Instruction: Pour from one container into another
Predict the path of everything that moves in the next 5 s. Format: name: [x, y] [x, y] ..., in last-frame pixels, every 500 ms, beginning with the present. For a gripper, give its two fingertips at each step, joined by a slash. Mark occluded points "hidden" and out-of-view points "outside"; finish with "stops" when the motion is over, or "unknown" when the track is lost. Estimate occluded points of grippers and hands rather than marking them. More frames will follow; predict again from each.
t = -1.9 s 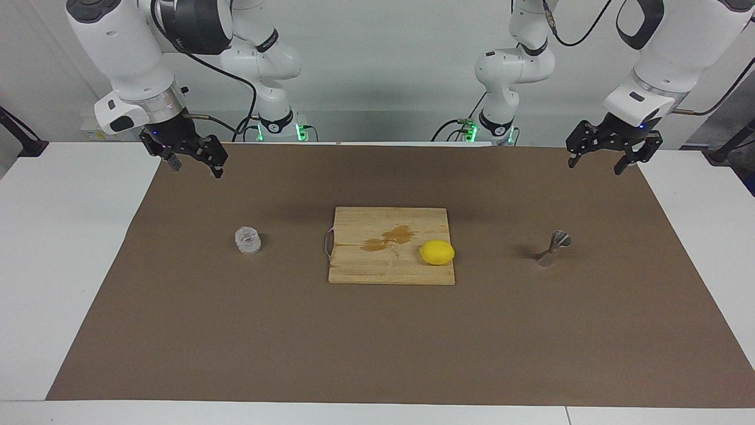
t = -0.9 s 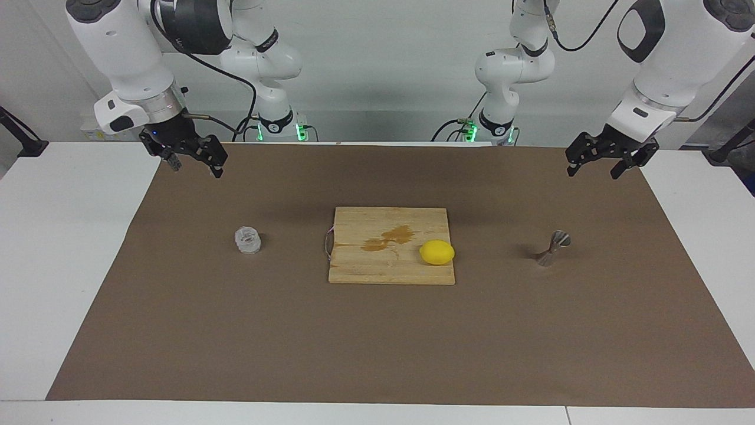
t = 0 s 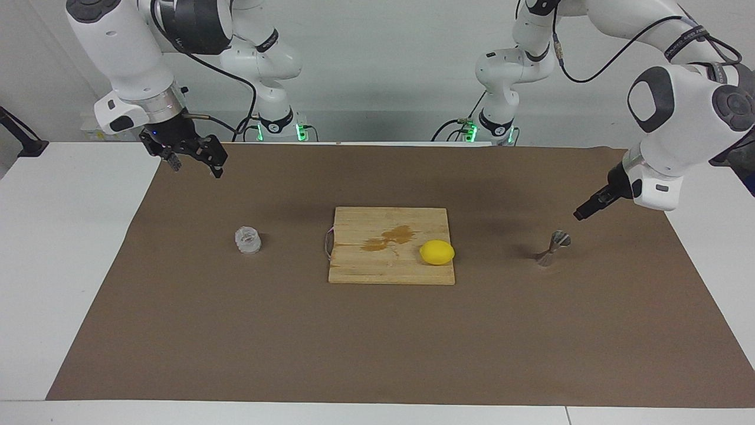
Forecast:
robot's left gripper: [578, 213]/[605, 197] [601, 228]/[612, 206] [607, 244]/[606, 216] [599, 254]/[594, 225] [583, 260]/[575, 231] [568, 261]/[562, 232] [567, 263]/[558, 234] [563, 263]/[553, 233] stops

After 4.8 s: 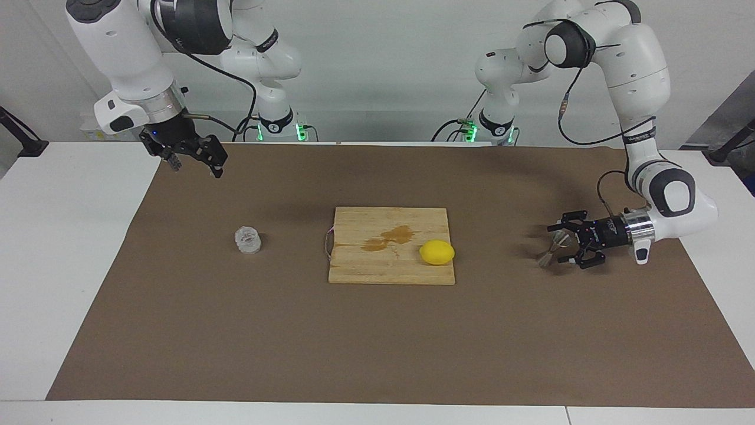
metal jigger: [553, 248] [553, 248] [553, 248] [553, 248] [552, 248] [552, 247] [554, 244] [551, 239] [532, 238] [497, 244] [460, 248]
robot's left gripper: [559, 260]/[549, 231] [557, 262]/[547, 233] [558, 261]/[548, 232] [557, 260]/[548, 232] [554, 255]/[547, 238] [552, 251]/[548, 243] [552, 250]/[550, 242] [551, 245]/[548, 238] [528, 244]/[525, 237] [500, 251]/[498, 244] [465, 259]/[463, 251]

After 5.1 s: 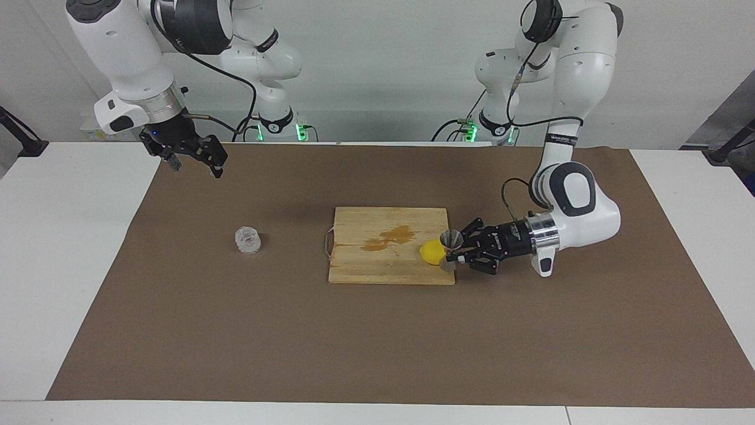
metal jigger: [451, 249] [432, 250] [413, 250] [410, 243] [401, 234] [394, 226] stops
robot's left gripper: [450, 259]/[448, 252] [428, 264]/[425, 256] [414, 262]/[411, 255] [405, 246]/[403, 239] [396, 238]/[393, 232] [393, 236]/[390, 230] stops

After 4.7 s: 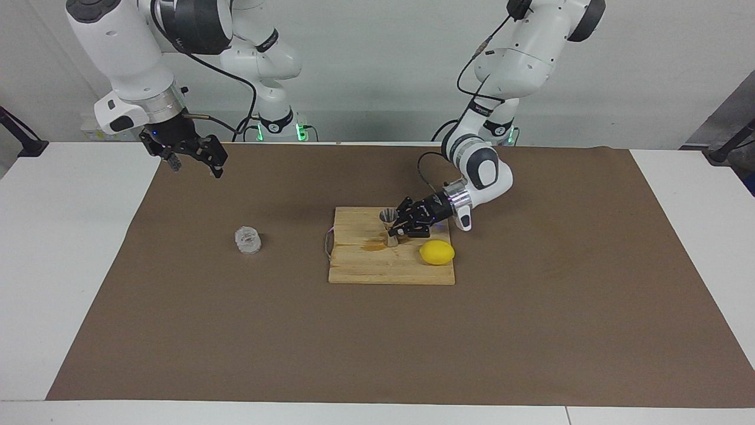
robot's left gripper: [391, 238]/[386, 230] [393, 240]/[386, 228] [405, 246]/[391, 223] [413, 244]/[398, 223] [423, 242]/[408, 222] [425, 236]/[414, 219] [418, 230]/[415, 216] [427, 227]/[429, 211] [455, 222]/[462, 206] [489, 222]/[503, 207] [513, 226]/[534, 214]
robot's right gripper: [180, 168]/[218, 175] [180, 168]/[218, 175] [173, 168]/[211, 175] [175, 172]/[215, 177] [183, 182]/[224, 176] [192, 195]/[229, 178] [201, 206]/[230, 183] [214, 220]/[235, 193] [213, 229]/[230, 201] [214, 233]/[231, 206] [226, 241]/[239, 214]

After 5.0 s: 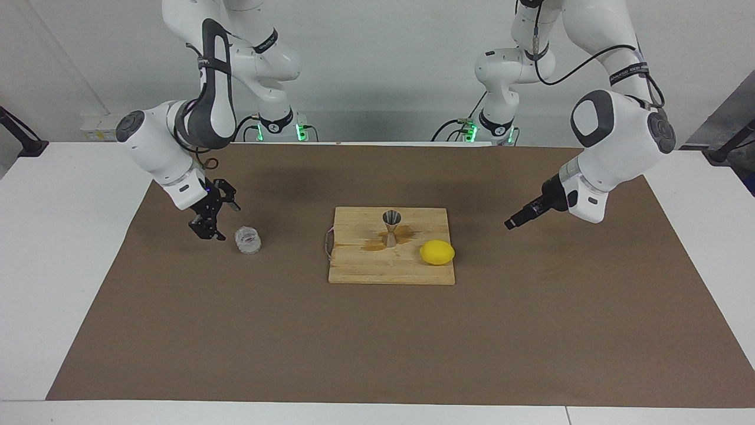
small clear glass: [248, 240] [248, 240] [248, 240] [248, 240] [251, 240] [259, 239] [270, 237] [278, 235] [309, 228] [334, 219] [352, 209]
robot's left gripper: [512, 226]/[533, 214] [538, 227]/[566, 219] [562, 226]/[595, 223] [583, 196]/[625, 199] [573, 174]/[617, 177] [571, 168]/[614, 171] stops
robot's right gripper: [226, 241]/[239, 214] [233, 248]/[246, 221] [241, 255]/[254, 229] [248, 257]/[259, 231] [255, 254]/[262, 238] [263, 254]/[269, 238] [275, 252]/[281, 236] [291, 250]/[298, 233] [314, 244]/[322, 228] [332, 238]/[340, 222] [348, 228]/[354, 213]

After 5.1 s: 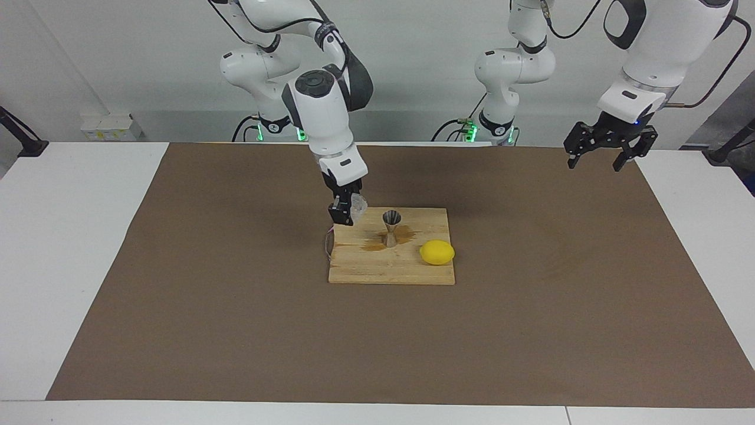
small clear glass: [356, 207] [369, 210] [374, 207] [374, 210] stops
robot's right gripper: [350, 225]/[357, 210] [362, 229]/[366, 214] [364, 224]/[369, 209] [367, 227]/[371, 212] [366, 230]/[369, 215] [365, 230]/[366, 216] [370, 229]/[370, 215] stops

